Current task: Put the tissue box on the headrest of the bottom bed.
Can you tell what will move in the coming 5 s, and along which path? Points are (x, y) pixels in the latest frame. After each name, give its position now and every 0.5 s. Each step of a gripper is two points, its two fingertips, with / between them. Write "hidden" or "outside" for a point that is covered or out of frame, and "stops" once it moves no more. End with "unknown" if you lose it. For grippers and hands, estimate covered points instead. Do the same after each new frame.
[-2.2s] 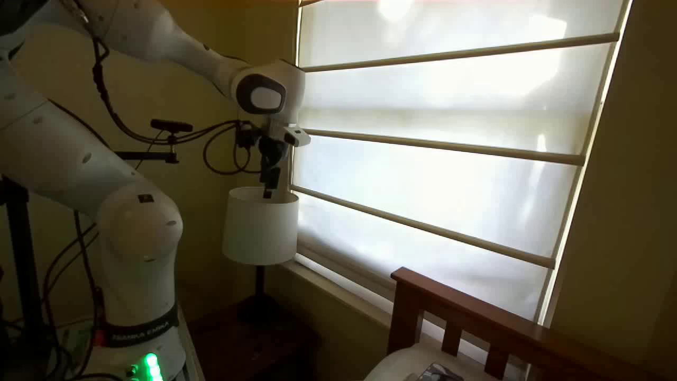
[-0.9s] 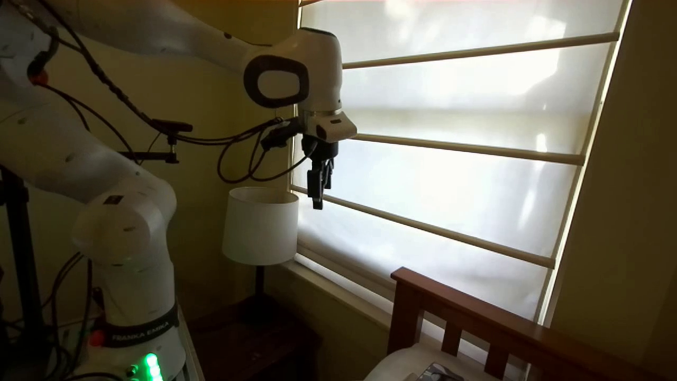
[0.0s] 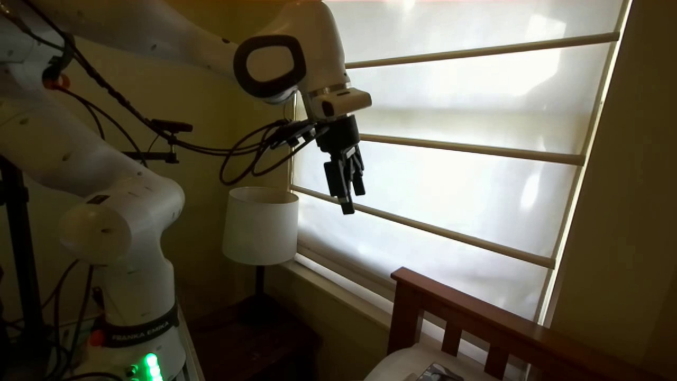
gripper: (350, 213)/(361, 195) (402, 261)/(410, 248) (417, 307)/(421, 295) (440, 314)/(439, 303) (473, 347)/(467, 329) outside/(468, 358) outside/(466, 374) outside/(481, 356) (468, 362)/(470, 336) outside/(454, 360) outside/(454, 371)

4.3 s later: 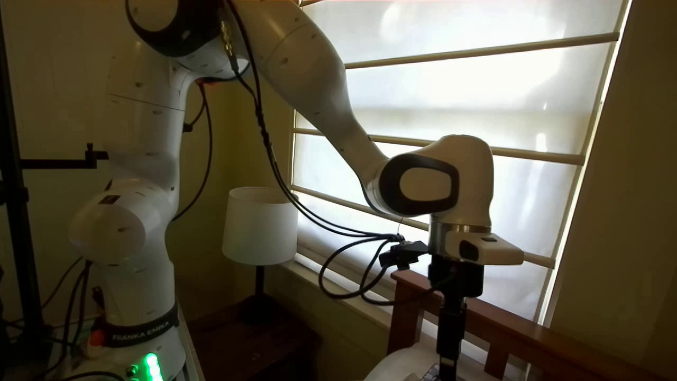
patterned tissue box: (440, 380) (440, 380) (440, 380) (440, 380) (460, 377) (498, 370) (530, 352) (528, 338) (523, 328) (545, 323) (558, 295)
gripper: (448, 379)/(455, 352) outside/(456, 370) outside/(455, 370) outside outside (469, 377)/(469, 377) (484, 331)/(484, 331) (477, 318)/(477, 318) (452, 289)/(452, 289) (484, 296)/(484, 296) (509, 250)/(509, 250)

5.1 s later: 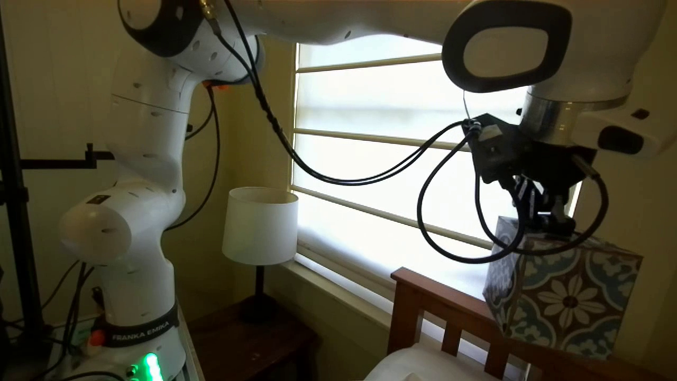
patterned tissue box: (562, 288) (588, 297) (613, 305) (637, 313) (645, 318) (633, 328) (625, 330) (627, 324) (628, 323) (623, 322) (609, 325)
gripper: (526, 245)/(526, 245) (535, 246)/(535, 246) (585, 253)/(585, 253) (670, 262)/(670, 262) (670, 273)/(670, 273) (641, 283)/(641, 283) (628, 293)/(628, 293) (617, 277)/(617, 277) (620, 281)/(620, 281) (620, 275)/(620, 275) (620, 279)/(619, 267)

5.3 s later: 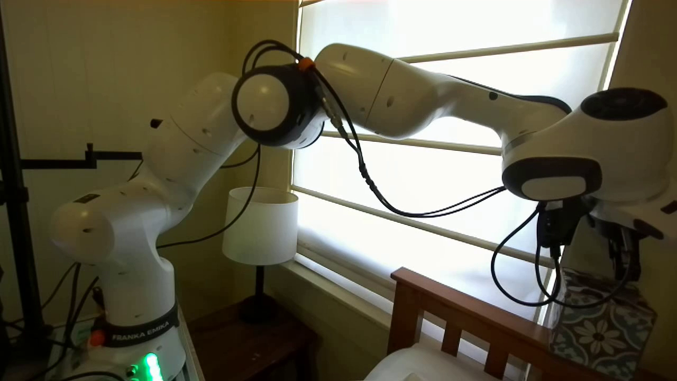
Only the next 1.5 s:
gripper: (624, 280)/(621, 256) (639, 282)/(631, 240) (640, 295)/(621, 252) unknown

